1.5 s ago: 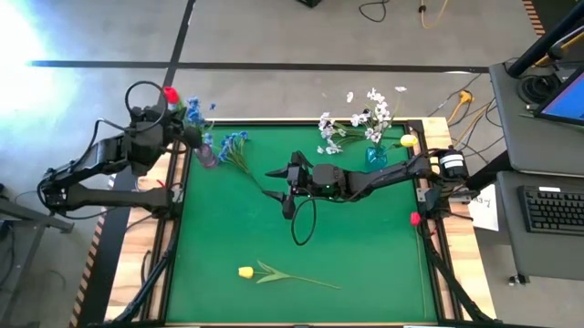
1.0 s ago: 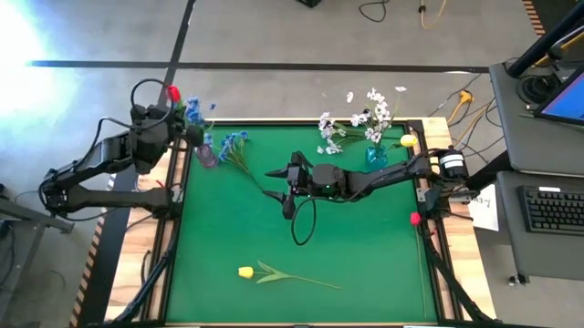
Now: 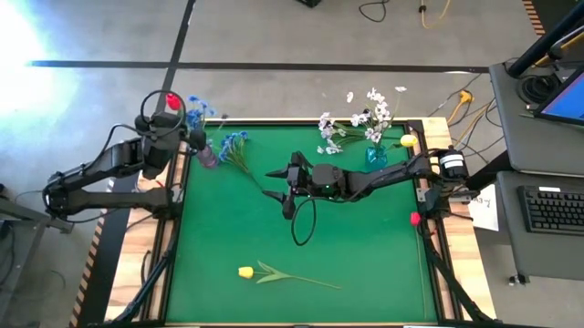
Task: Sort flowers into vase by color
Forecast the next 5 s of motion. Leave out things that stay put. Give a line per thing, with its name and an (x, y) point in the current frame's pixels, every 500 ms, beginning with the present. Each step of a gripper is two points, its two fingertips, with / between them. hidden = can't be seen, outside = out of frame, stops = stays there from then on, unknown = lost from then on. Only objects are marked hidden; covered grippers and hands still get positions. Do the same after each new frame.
red tulip: (188, 122) (188, 126) (188, 130) (189, 133) (190, 137) stops
robot's left gripper: (183, 114)/(183, 114) (183, 119)/(183, 119) (184, 122)/(184, 122) (178, 120)/(188, 123) (176, 117)/(185, 119) (183, 118)/(184, 119) (175, 114)/(186, 116) (170, 114)/(186, 119) (165, 108)/(180, 113) (170, 118)/(185, 122) (162, 109)/(178, 113)

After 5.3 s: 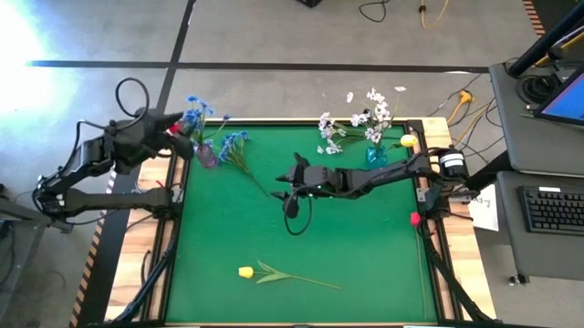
yellow tulip: (279, 275) (279, 275) (279, 275) (279, 275) (279, 275) (279, 275) (279, 275) (279, 275) (290, 266) (298, 247) (294, 220)
robot's left gripper: (185, 114)/(198, 123) (211, 137)/(214, 151) (215, 154)/(214, 167) (232, 168)/(230, 183) (246, 189)/(242, 205) (251, 207)/(250, 224) (260, 215)/(259, 232) (264, 218)/(264, 236) (263, 214)/(263, 233) (263, 215)/(263, 234) (260, 200)/(261, 219)
robot's right gripper: (271, 193)/(276, 180) (286, 217)/(287, 204) (305, 246)/(305, 234) (327, 253)/(329, 242) (313, 265)/(314, 253) (294, 275)/(293, 261) (292, 282)/(292, 268) (297, 273)/(297, 271) (309, 265)/(309, 265) (314, 245)/(314, 245) (301, 219)/(301, 219)

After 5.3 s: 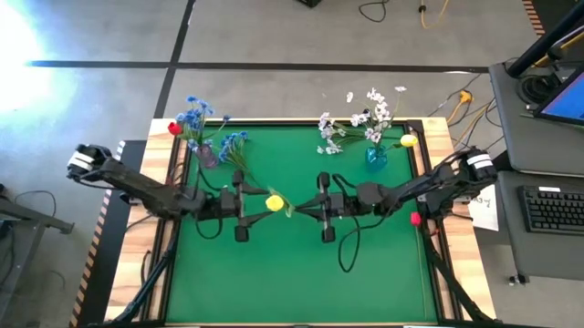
yellow tulip: (288, 206) (284, 200) (283, 196) (284, 194) (286, 191) (288, 189) (297, 182) (351, 140) (392, 108) (412, 106) (425, 107)
robot's left gripper: (273, 194)/(274, 212) (293, 189)/(294, 206) (294, 196)/(294, 197) (286, 188)/(286, 188) (285, 187)/(285, 187) (290, 187)/(290, 187) (288, 182)/(291, 191) (283, 174)/(287, 189) (279, 166)/(283, 181) (279, 161)/(284, 176) (279, 160)/(284, 174)
robot's right gripper: (294, 209)/(294, 209) (290, 204)/(290, 204) (290, 198)/(290, 197) (291, 196)/(293, 185) (279, 200)/(282, 184) (278, 193)/(279, 188) (287, 184)/(287, 183) (338, 135)/(338, 135) (373, 97)/(374, 96) (408, 80)/(408, 80) (424, 96)/(424, 96)

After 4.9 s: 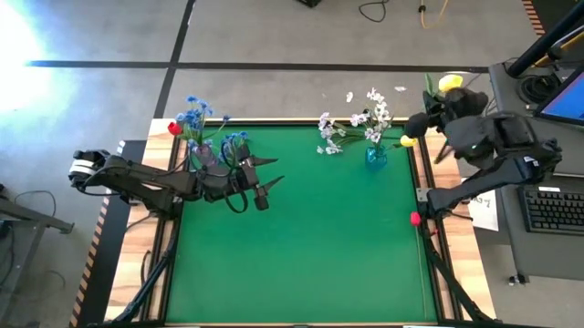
yellow tulip: (427, 105) (416, 116) (402, 124) (402, 126) (402, 128) (400, 130) (396, 134) hidden hidden (389, 148) (389, 148)
robot's left gripper: (279, 160)/(284, 175) (279, 159)/(284, 174) (279, 159)/(284, 174) (279, 159)/(284, 174) (279, 159)/(284, 174) (279, 159)/(284, 173) (278, 158)/(284, 173) (278, 158)/(284, 173) (278, 160)/(283, 174) (273, 182)/(272, 198) (249, 151)/(252, 168)
robot's right gripper: (423, 93)/(423, 93) (413, 108)/(413, 108) (400, 114)/(400, 114) (399, 116)/(400, 116) (401, 116)/(401, 116) (399, 117)/(401, 117) (395, 118)/(402, 117) (391, 119)/(405, 117) (391, 112)/(412, 109) (373, 107)/(393, 98) (309, 138)/(321, 120)

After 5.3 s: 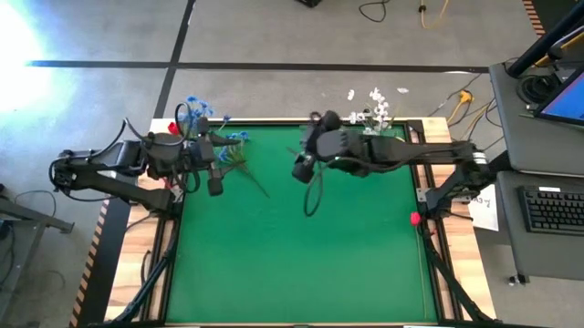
blue flower bunch: (240, 159) (240, 159) (240, 159) (241, 158) (253, 158) (268, 164) (274, 155) (268, 152) (255, 160) (248, 168) (225, 145)
robot's left gripper: (240, 143)/(244, 160) (232, 145)/(236, 161) (230, 144)/(234, 160) (232, 145)/(236, 161) (233, 145)/(237, 161) (237, 151)/(241, 167) (244, 167)/(246, 183) (258, 171)/(260, 187) (276, 174)/(278, 190) (276, 179)/(276, 180) (260, 156)/(260, 156)
robot's right gripper: (289, 149)/(299, 130) (255, 176)/(261, 160) (240, 179)/(247, 166) (247, 176)/(252, 169) (257, 175)/(257, 175) (284, 181)/(284, 181) (291, 175)/(292, 175) (287, 173)/(287, 172) (269, 183)/(269, 183) (267, 185)/(268, 181) (270, 184)/(273, 171)

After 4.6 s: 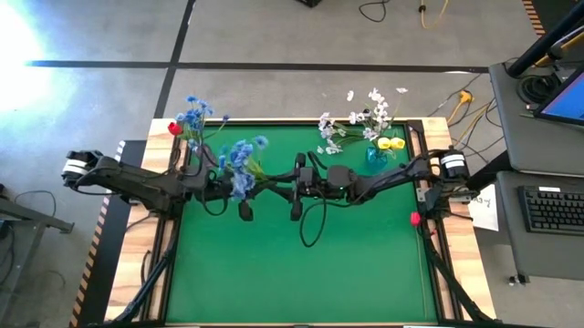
blue flower bunch: (247, 170) (219, 138) (151, 81) (152, 81) (159, 87) (169, 95) (173, 100) (173, 105) (173, 111) (174, 117) (174, 118)
robot's left gripper: (275, 179)/(276, 180) (249, 143)/(249, 144) (176, 73)/(176, 73) (173, 77)/(173, 77) (181, 102)/(181, 102) (185, 108)/(185, 108) (189, 113)/(189, 113) (189, 116)/(189, 116) (192, 119)/(192, 119) stops

